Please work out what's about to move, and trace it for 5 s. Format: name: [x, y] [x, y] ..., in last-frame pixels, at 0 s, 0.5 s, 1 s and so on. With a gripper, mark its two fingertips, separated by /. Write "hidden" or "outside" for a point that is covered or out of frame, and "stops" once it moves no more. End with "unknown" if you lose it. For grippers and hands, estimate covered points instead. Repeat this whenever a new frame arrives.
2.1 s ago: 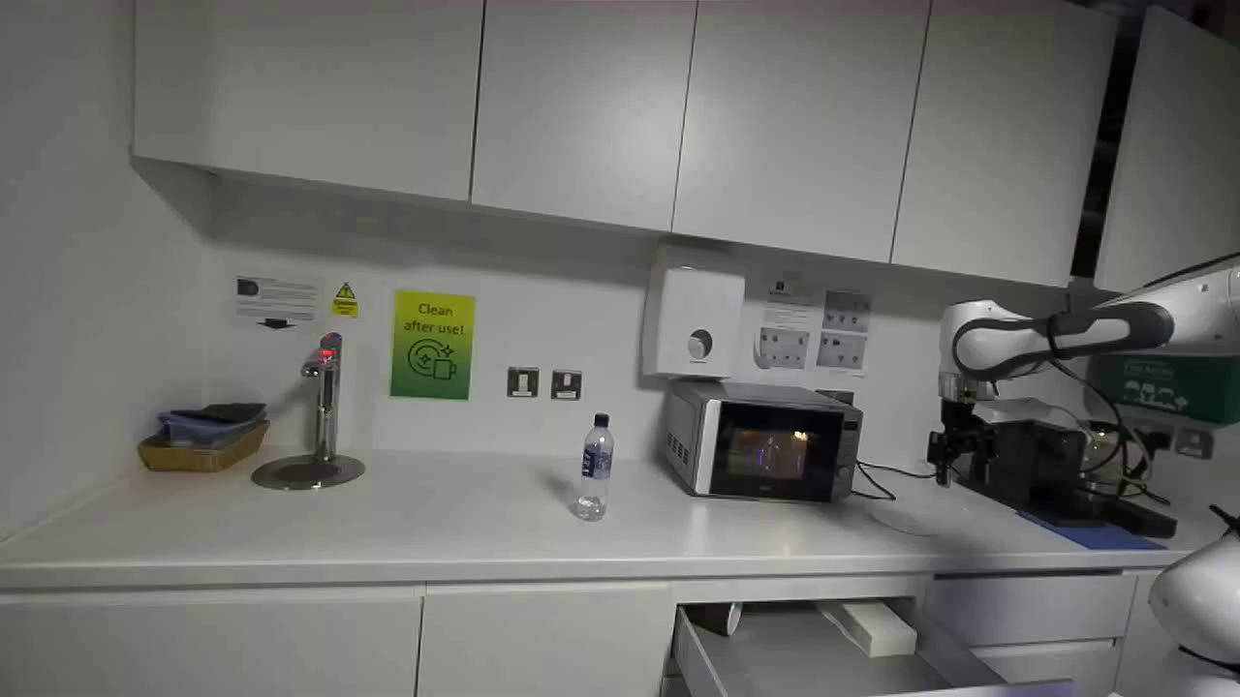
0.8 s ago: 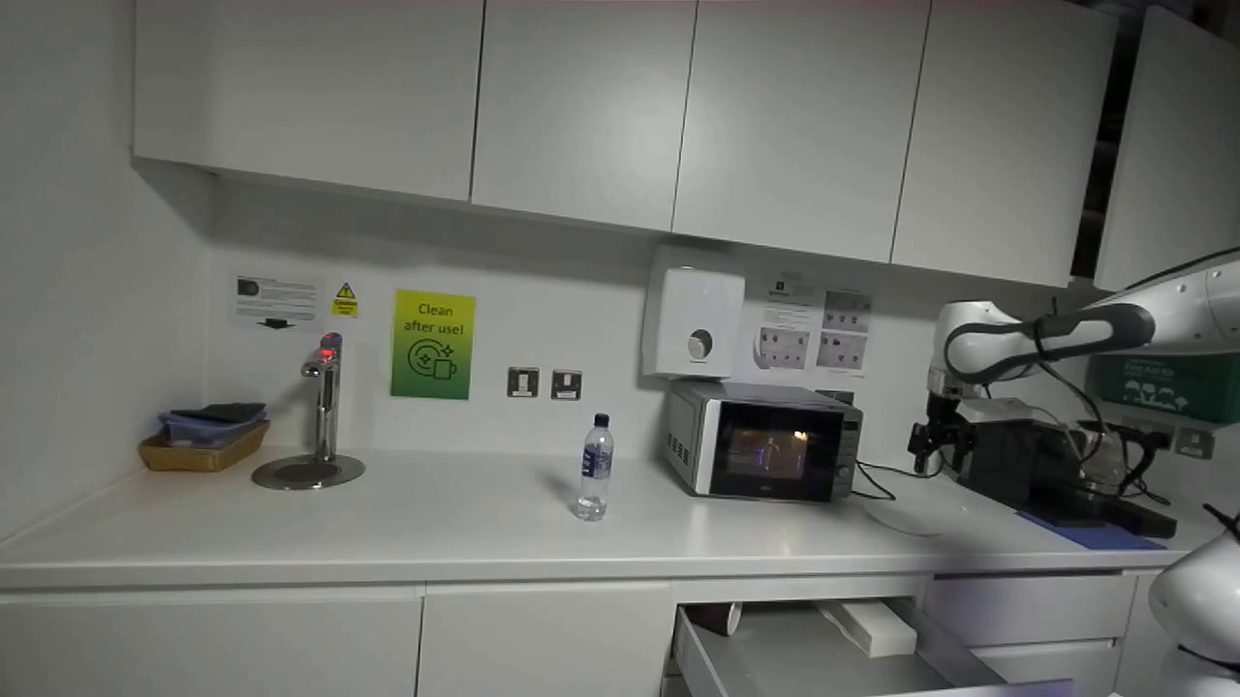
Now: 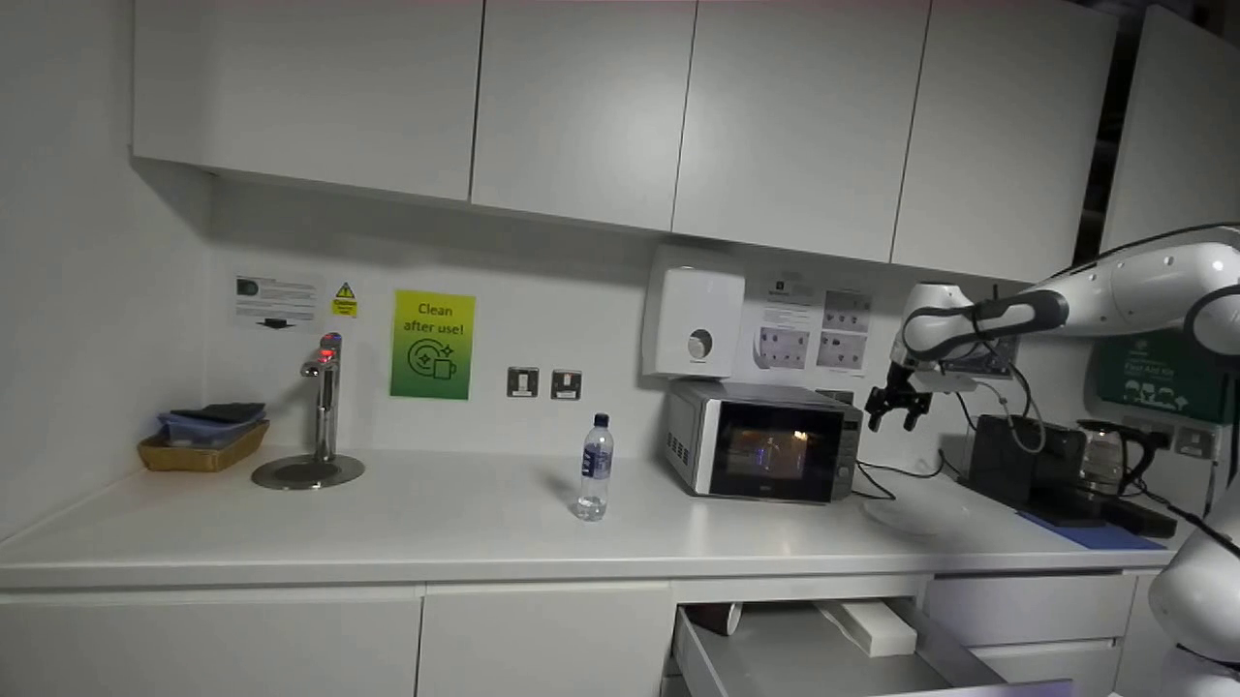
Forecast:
black microwave door: [769, 451] [769, 451] [769, 451] [769, 451] [769, 451] [770, 452] [773, 457] [775, 466] [773, 472] [760, 476] [747, 477]
gripper: [907, 429]/[875, 430] [879, 406]/[848, 407] [857, 395]/[828, 396] [845, 396]/[816, 397] [843, 403]/[814, 405] [842, 404]/[814, 406] [835, 407]/[808, 412] [829, 417]/[804, 424] [811, 427]/[790, 431] [793, 429]/[774, 431] [781, 429]/[763, 428]

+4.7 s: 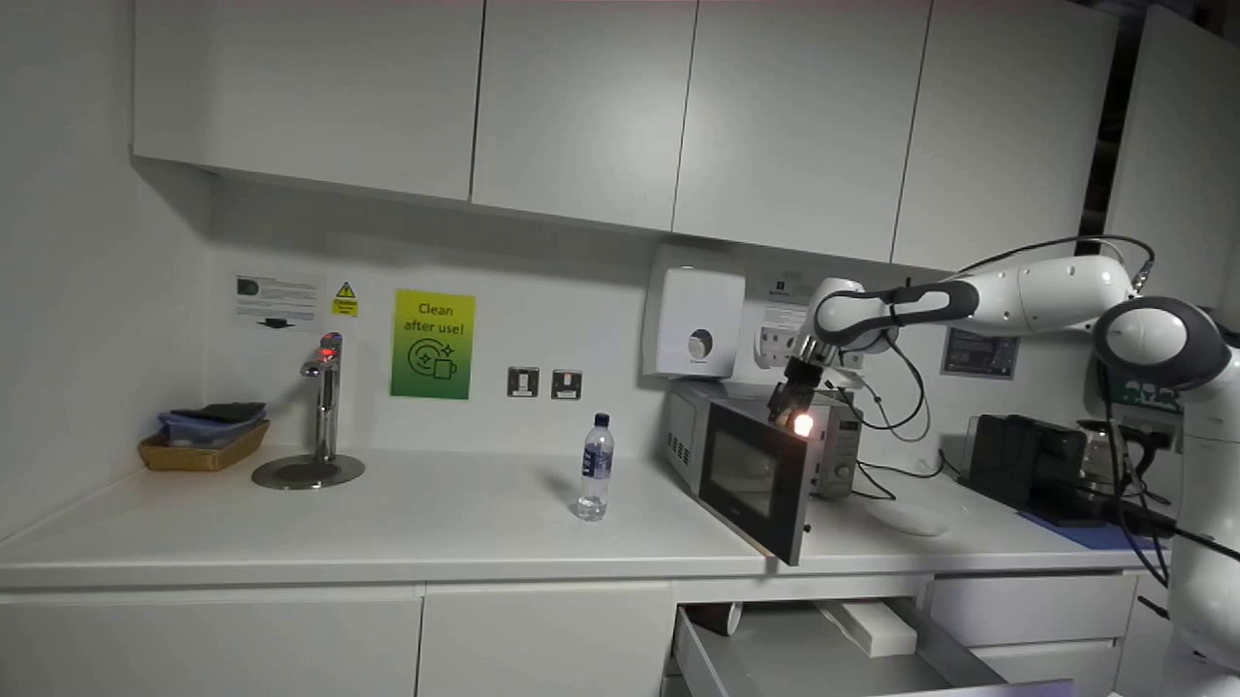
gripper: [789, 429]/[770, 430] [777, 430]/[760, 427] [777, 430]/[760, 426] [806, 432]/[787, 428] [851, 438]/[830, 436] [874, 466]/[851, 465] [860, 476]/[837, 478] [836, 481]/[814, 484] [821, 475]/[798, 481] stops

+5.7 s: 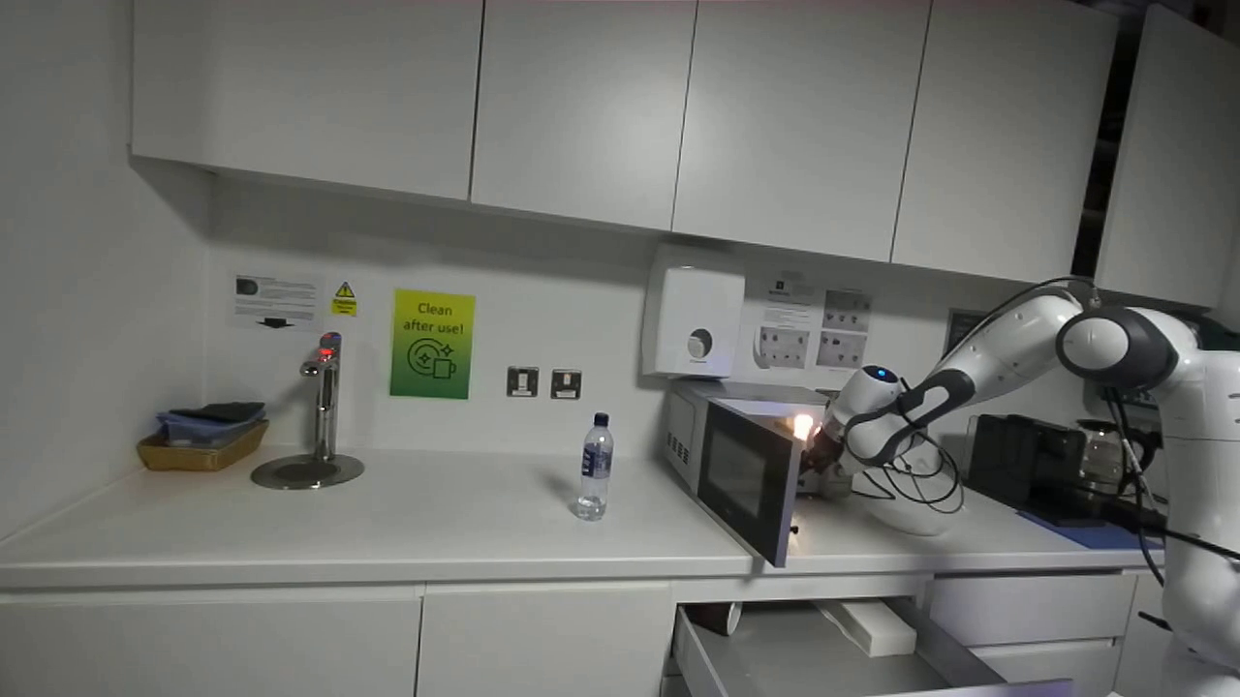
gripper: [817, 472]/[794, 480] [807, 471]/[783, 479] [799, 462]/[776, 470] [791, 455]/[767, 462] [780, 456]/[756, 460] [771, 454]/[756, 457] [765, 456]/[762, 457] [764, 456]/[761, 457] [771, 454]/[760, 456] [780, 448]/[755, 452] [773, 450]/[749, 454]

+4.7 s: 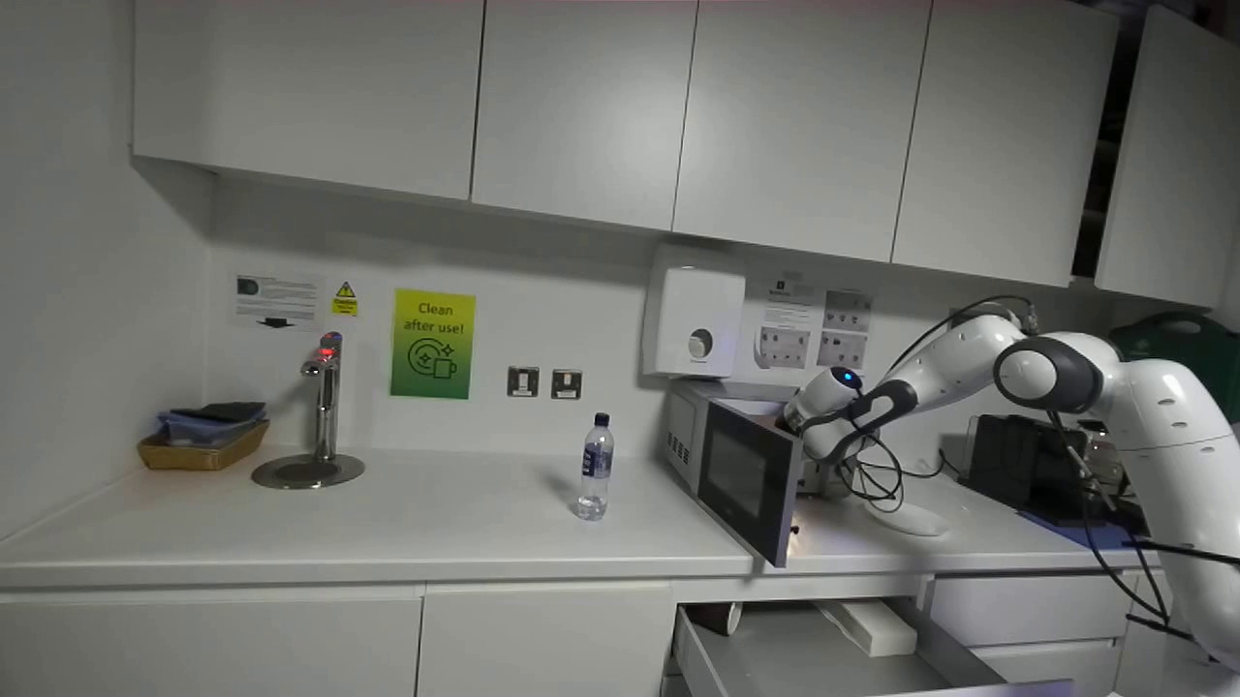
gripper: [775, 450]/[750, 453] [776, 449]/[752, 453] [774, 445]/[763, 447] [769, 445]/[765, 446] [767, 445]/[762, 446] [760, 444]/[756, 446] [769, 446]/[764, 447] [778, 442]/[774, 444] [789, 439]/[785, 442] [805, 451]/[802, 453] [832, 459]/[829, 462]

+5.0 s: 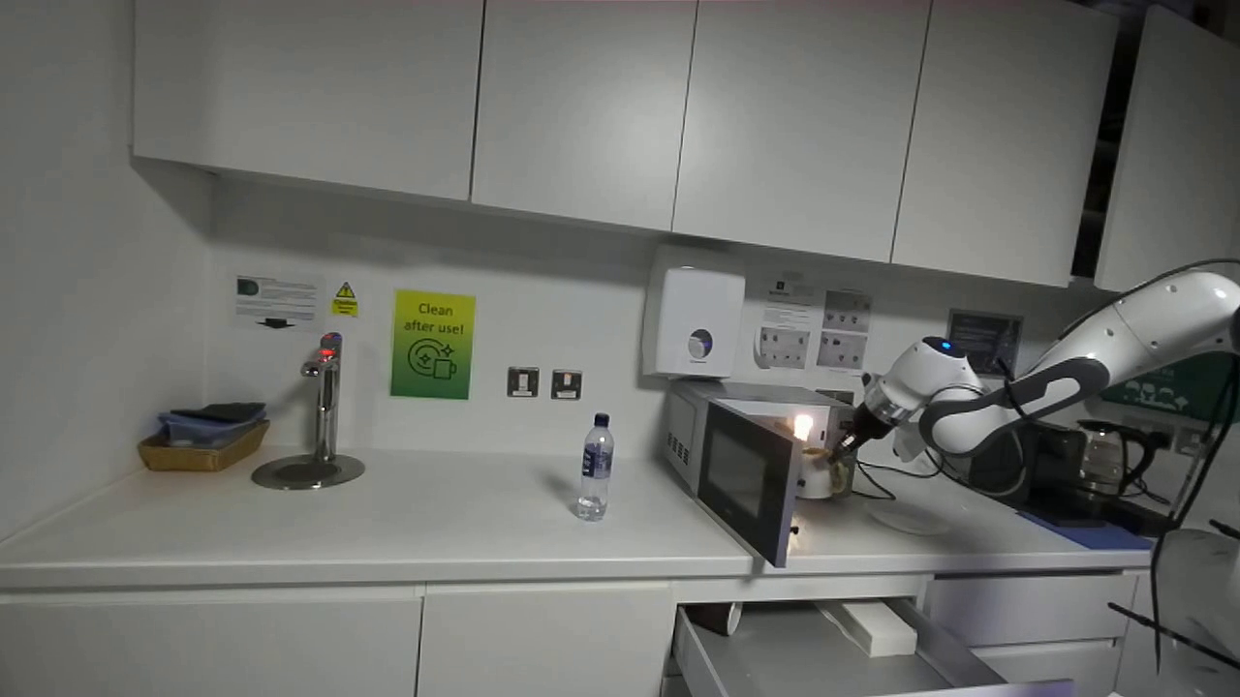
white and yellow mug: [818, 474] [832, 475] [847, 476] [858, 477] [872, 477] [901, 474] [933, 474] [964, 474] [985, 476] [998, 480] [1001, 482]
gripper: [832, 459]/[829, 462] [863, 462]/[859, 464] [871, 462]/[866, 463] [872, 465]/[866, 465] [888, 463]/[882, 464] [919, 463]/[912, 464] [967, 464]/[959, 465] [993, 465]/[985, 466] [995, 469]/[987, 470] [1016, 467]/[1007, 467] [1013, 472]/[1005, 472]

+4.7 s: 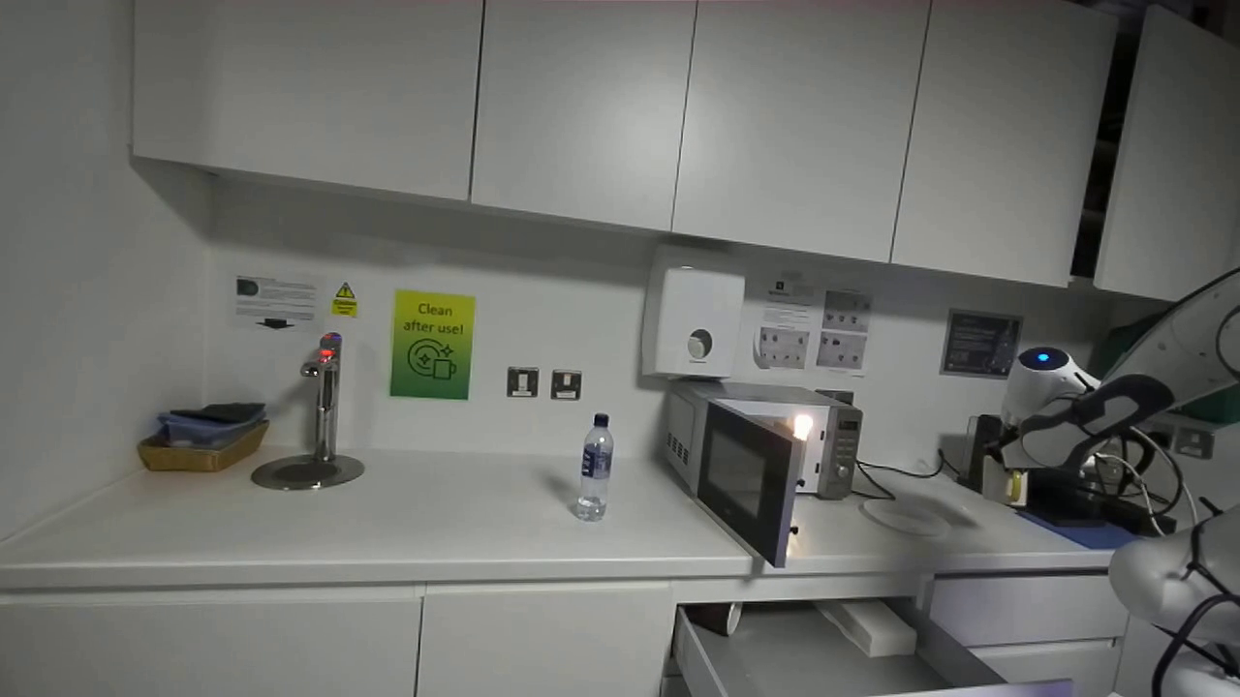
white and yellow mug: [1004, 482] [999, 482] [990, 482] [980, 482] [978, 485] [979, 491] [985, 493] [989, 493] [984, 496] [980, 503] [977, 508]
gripper: [1017, 469]/[1009, 469] [1011, 469]/[1002, 469] [1001, 471]/[993, 471] [991, 472]/[983, 473] [989, 474]/[981, 475] [990, 481]/[982, 482] [995, 482]/[987, 483] [1001, 484]/[993, 484] [995, 488]/[987, 487] [992, 493]/[984, 492] [990, 499]/[982, 498]

